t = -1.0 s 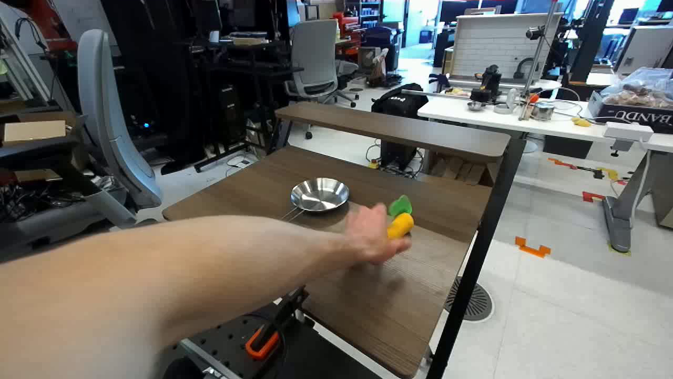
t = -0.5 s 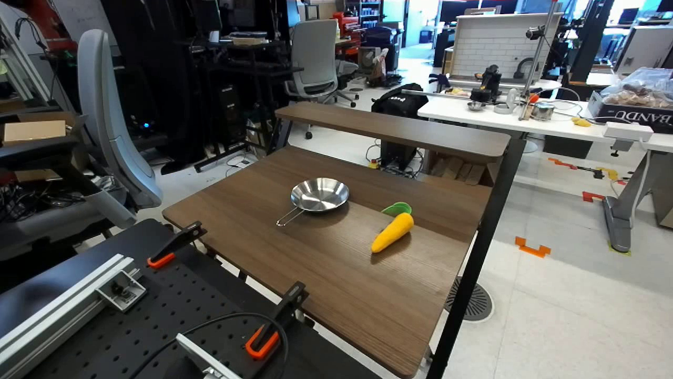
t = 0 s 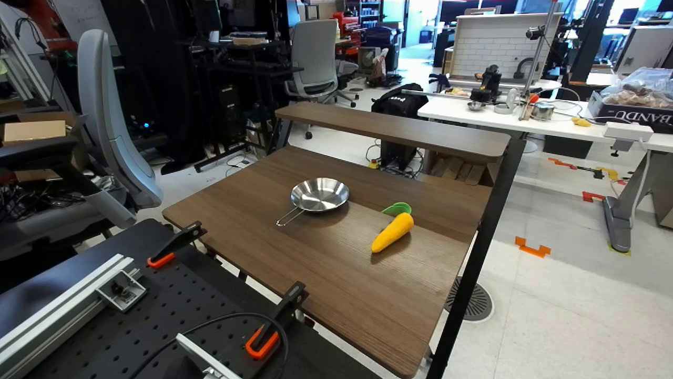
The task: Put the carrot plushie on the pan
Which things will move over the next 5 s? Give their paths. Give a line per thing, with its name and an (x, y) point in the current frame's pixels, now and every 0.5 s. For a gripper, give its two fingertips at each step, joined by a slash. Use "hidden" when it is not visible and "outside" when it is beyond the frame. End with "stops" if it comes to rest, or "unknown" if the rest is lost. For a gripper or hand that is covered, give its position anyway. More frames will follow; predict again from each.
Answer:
gripper: (212, 27)/(169, 29) (212, 27)/(169, 29) (212, 27)/(169, 29) (227, 46)/(184, 47) (287, 91)/(244, 89) (341, 148)/(298, 136) (377, 182)/(335, 167) (395, 201)/(355, 187) (404, 217)/(365, 203) (407, 233)/(369, 218) (407, 242)/(384, 231)

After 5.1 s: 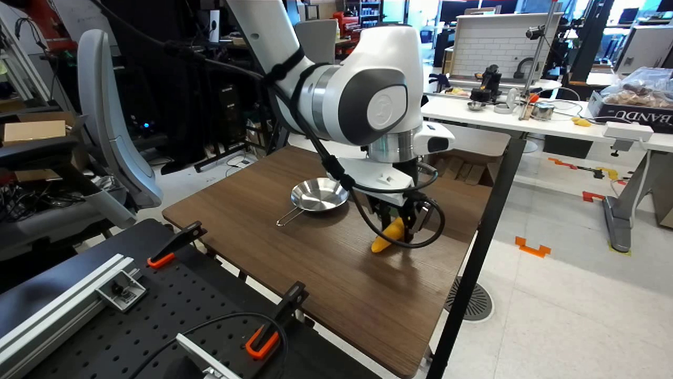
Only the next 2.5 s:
orange carrot plushie with green leaves: (393, 228) (393, 225) (374, 200) (345, 181) (321, 179) (321, 188)
gripper: (407, 242)/(386, 232) (399, 234)/(394, 232) (378, 208)/(374, 206) (350, 184)/(345, 182) (325, 181)/(320, 180) (331, 184)/(309, 178)

